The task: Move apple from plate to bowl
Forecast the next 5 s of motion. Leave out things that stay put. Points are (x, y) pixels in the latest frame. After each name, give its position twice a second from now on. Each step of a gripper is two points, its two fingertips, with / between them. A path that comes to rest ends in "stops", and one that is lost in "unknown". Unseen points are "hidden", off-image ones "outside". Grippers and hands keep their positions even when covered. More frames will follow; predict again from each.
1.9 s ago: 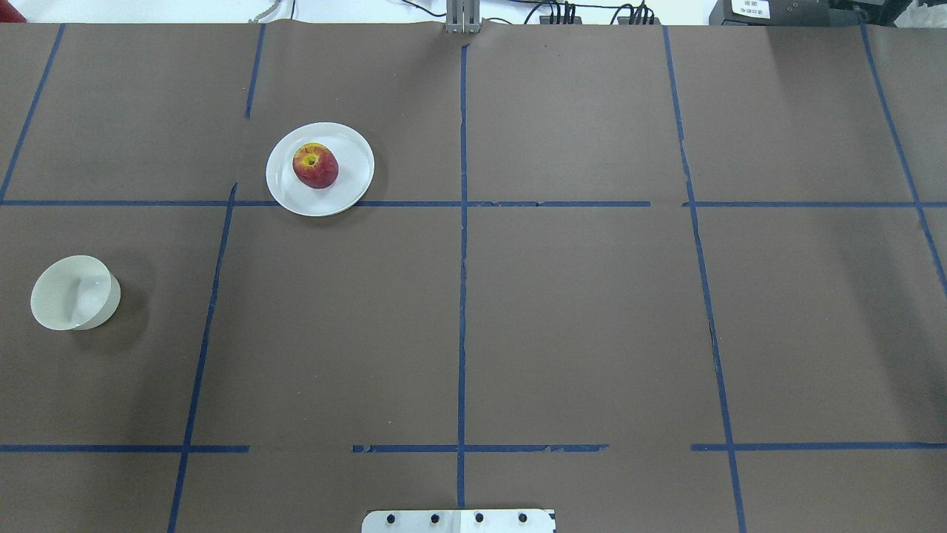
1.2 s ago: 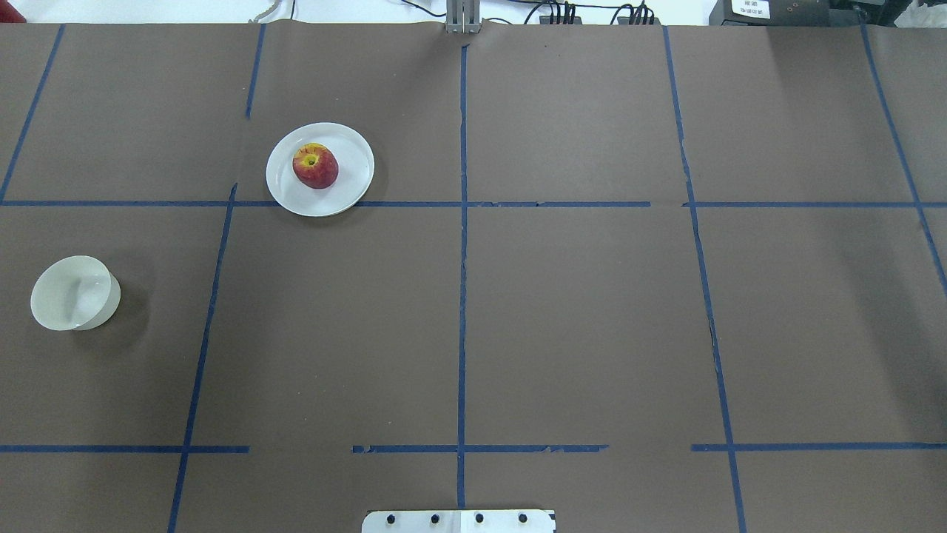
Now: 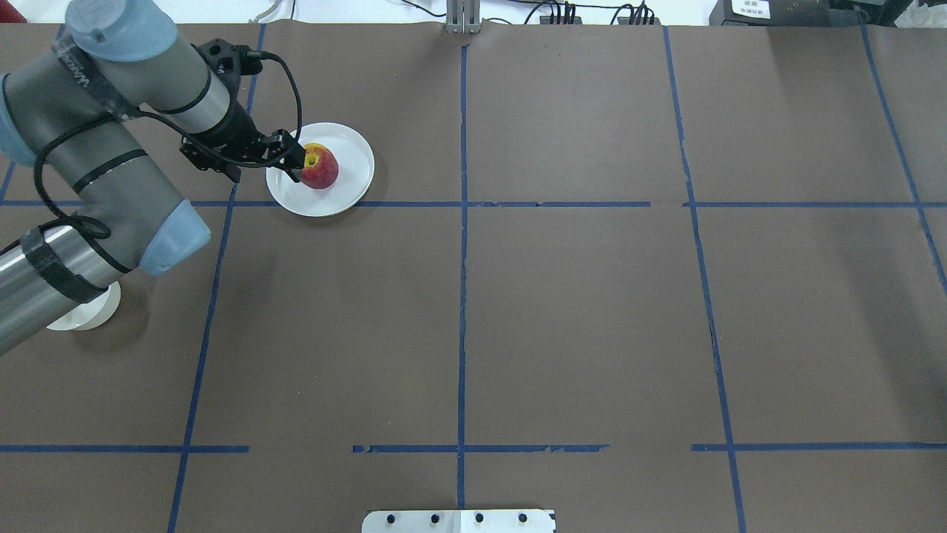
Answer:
red and yellow apple: (315, 166) (315, 166) (315, 166) (315, 166) (313, 162) (284, 132) (126, 205) (35, 267) (40, 273) (47, 277) (53, 282)
robot's left gripper: (272, 173)/(325, 173) (286, 157)/(337, 158) (285, 157)/(336, 161) (290, 168)/(338, 172) (296, 159)/(333, 162) (241, 136)/(281, 140) (109, 207)/(152, 216) (7, 276)/(50, 286) (28, 271)/(69, 280) (35, 273)/(76, 282) (42, 282)/(82, 291)

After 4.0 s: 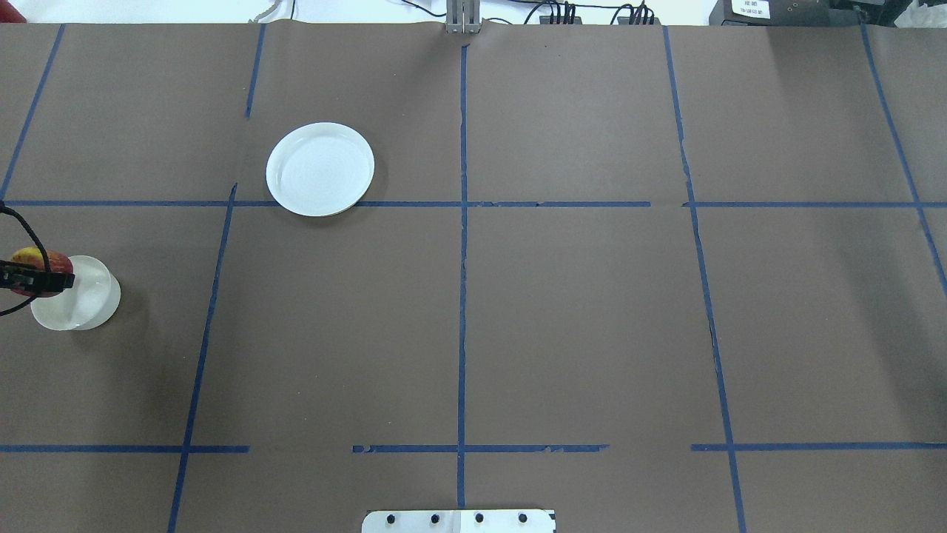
red and yellow apple: (40, 272) (47, 277) (53, 282) (62, 288) (73, 294) stops
robot's left gripper: (27, 271)/(68, 280) (35, 272)/(76, 281) (41, 281)/(81, 290) (50, 290)/(89, 299) (46, 290)/(91, 300) (31, 294)/(79, 306) outside outside outside outside outside

